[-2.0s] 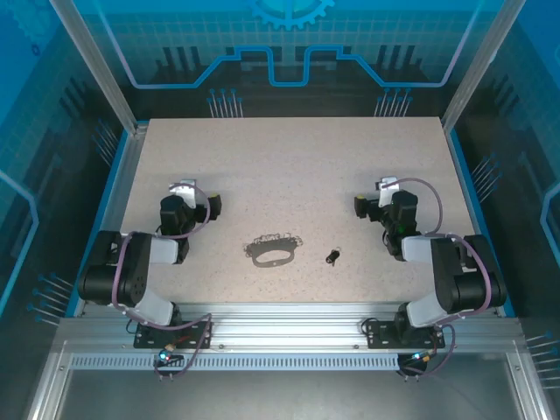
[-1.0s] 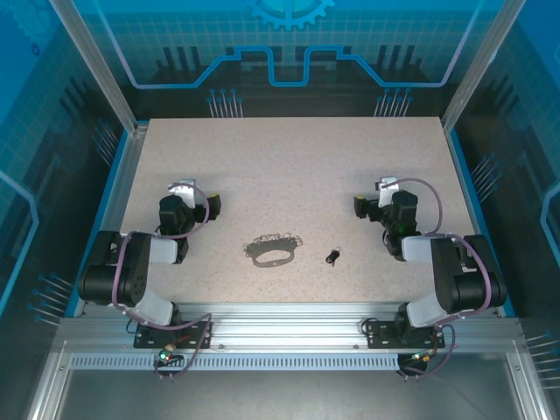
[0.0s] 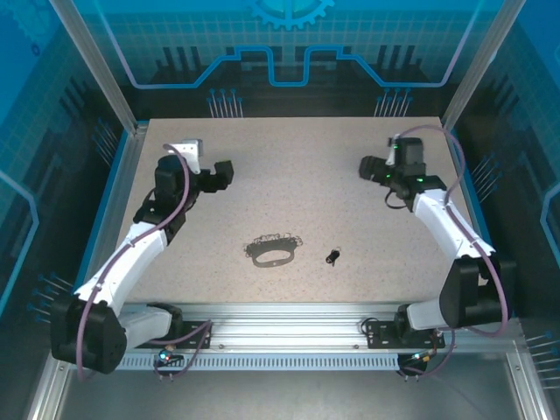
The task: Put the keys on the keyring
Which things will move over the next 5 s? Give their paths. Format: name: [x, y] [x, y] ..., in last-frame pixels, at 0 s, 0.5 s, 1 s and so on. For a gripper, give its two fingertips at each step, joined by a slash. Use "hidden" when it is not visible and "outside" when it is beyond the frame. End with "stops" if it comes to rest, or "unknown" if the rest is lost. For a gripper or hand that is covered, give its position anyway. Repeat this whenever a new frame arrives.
robot's left gripper: [196, 163]/[226, 163] [245, 222]/[274, 220] [275, 247]/[302, 243] [287, 247]/[312, 242] [284, 222]/[308, 214] [278, 219]/[302, 212] [264, 231]/[290, 222] [253, 222]/[278, 211] [244, 227]/[269, 214] stops
robot's right gripper: [366, 166]/[391, 172] [320, 219]/[341, 220] [332, 225]/[351, 231] [330, 227]/[346, 234] [320, 236]/[334, 241] [303, 232]/[313, 232] [305, 236]/[316, 234] [298, 244]/[308, 240] [297, 246]/[306, 241] [291, 238]/[300, 233] [294, 233]/[304, 229]

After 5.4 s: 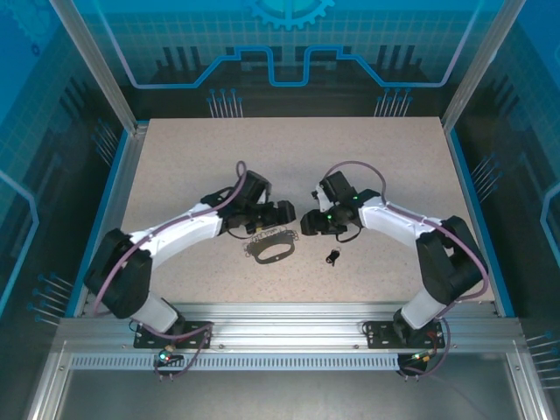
robot's left gripper: [267, 225]/[292, 218] [290, 233]/[309, 222] [298, 233]/[315, 220] [285, 228]/[302, 215] [256, 210]/[275, 197] [251, 213]/[271, 200] [250, 214]/[270, 201] [250, 214]/[270, 203] [283, 219]/[295, 222] [286, 232]/[294, 234] [271, 243]/[280, 241]
robot's right gripper: [305, 230]/[320, 230] [316, 232]/[337, 234] [321, 239]/[343, 242] [315, 237]/[333, 238] [294, 236]/[307, 236] [288, 240]/[300, 242] [279, 231]/[292, 234] [282, 220]/[294, 224] [329, 224]/[346, 231] [331, 244]/[347, 249] [306, 232]/[320, 230]

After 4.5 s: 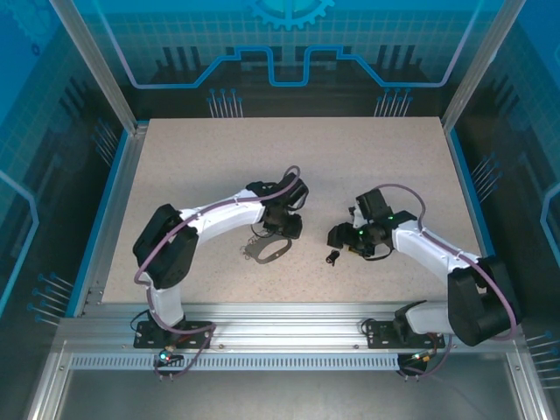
metal key holder plate with rings: [269, 244] [269, 244] [269, 242] [271, 236] [273, 230] stops
robot's left gripper: [286, 233]/[294, 235] [271, 243]/[280, 241] [261, 236]/[270, 232] [268, 219]/[278, 215] [275, 209]/[287, 203] [294, 226]/[301, 221] [295, 218]/[303, 215] [295, 215]/[302, 218] stops
robot's right gripper: [330, 244]/[346, 249] [306, 232]/[319, 230] [300, 231]/[312, 228] [292, 227]/[303, 223] [296, 217]/[307, 215] [323, 209]/[335, 211] [326, 218]/[339, 221] [327, 220]/[341, 223] stops

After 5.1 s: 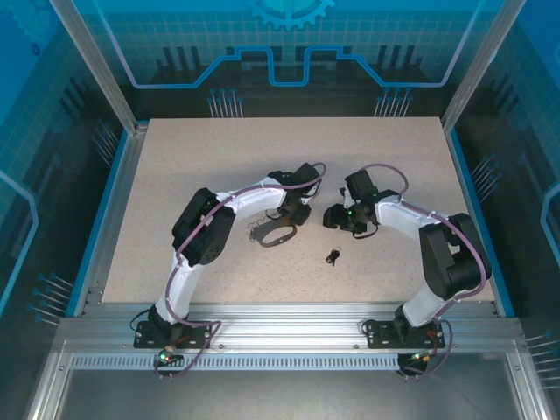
metal key holder plate with rings: [274, 229] [274, 229] [274, 229] [278, 226] [285, 222] [299, 205] [306, 174] [304, 152] [301, 147] [304, 140] [300, 141]
robot's left gripper: [292, 214]/[299, 219] [290, 212]/[296, 216] [294, 211]/[294, 211] [299, 207]/[299, 207] [303, 207]/[303, 207] [305, 188]/[305, 188] [299, 149]/[300, 149] [291, 133]/[291, 133] [298, 114]/[298, 115] [297, 109]/[297, 109] [296, 108]/[296, 108]
robot's right gripper: [327, 224]/[342, 227] [326, 224]/[341, 228] [326, 224]/[340, 227] [322, 220]/[335, 223] [316, 216]/[328, 220] [325, 198]/[337, 202] [332, 165]/[344, 170] [336, 147]/[348, 149] [321, 130]/[333, 128] [316, 131]/[327, 128] [317, 132]/[326, 129]

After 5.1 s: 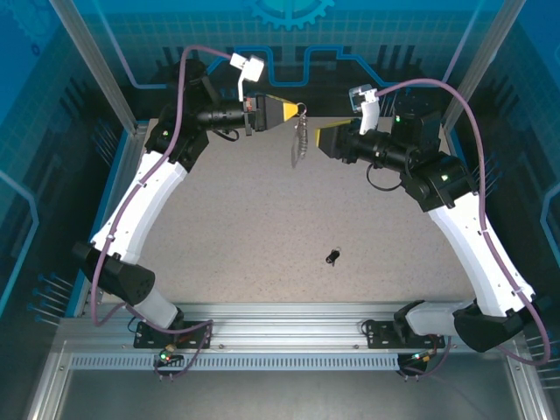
metal key holder plate with rings: [299, 142] [293, 144] [301, 144] [300, 145] [299, 149] [292, 150] [285, 144] [290, 143] [292, 148] [291, 150] [290, 152]
robot's left gripper: [296, 108]/[296, 108] [296, 109]/[296, 109] [293, 113]/[293, 113] [291, 114]/[291, 114] [289, 118]/[289, 118] [288, 118]/[288, 118] [288, 118]/[288, 118] stops
robot's right gripper: [316, 133]/[325, 129] [311, 129]/[319, 127] [304, 130]/[311, 134] [299, 129]/[305, 136] [300, 121]/[304, 127] [299, 124]/[301, 129] [297, 133]/[299, 138] [298, 135]/[298, 135] [302, 131]/[302, 131] [296, 124]/[298, 131] [298, 131]/[300, 138]

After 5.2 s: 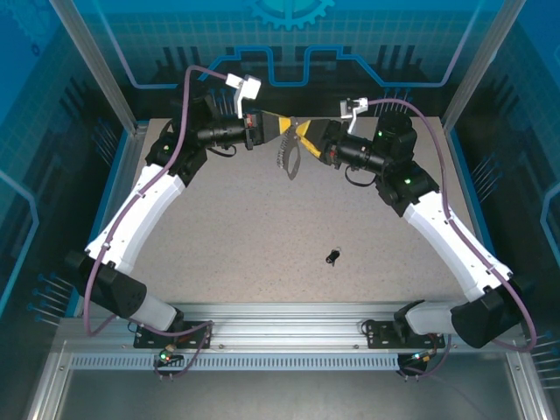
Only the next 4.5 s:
robot's left gripper: [289, 122]/[289, 122] [289, 122]/[289, 122] [289, 122]/[289, 122] [289, 123]/[289, 123] [289, 124]/[289, 124] [289, 124]/[289, 124] [289, 126]/[289, 126] [284, 122]/[290, 126] [277, 123]/[287, 127] [282, 134]/[289, 132]
robot's right gripper: [299, 130]/[301, 137] [299, 129]/[300, 134] [296, 131]/[297, 136] [299, 143]/[301, 149] [295, 138]/[297, 145] [295, 134]/[296, 139] [295, 136]/[295, 137] [299, 134]/[299, 134] [302, 131]/[302, 131] [298, 129]/[298, 129]

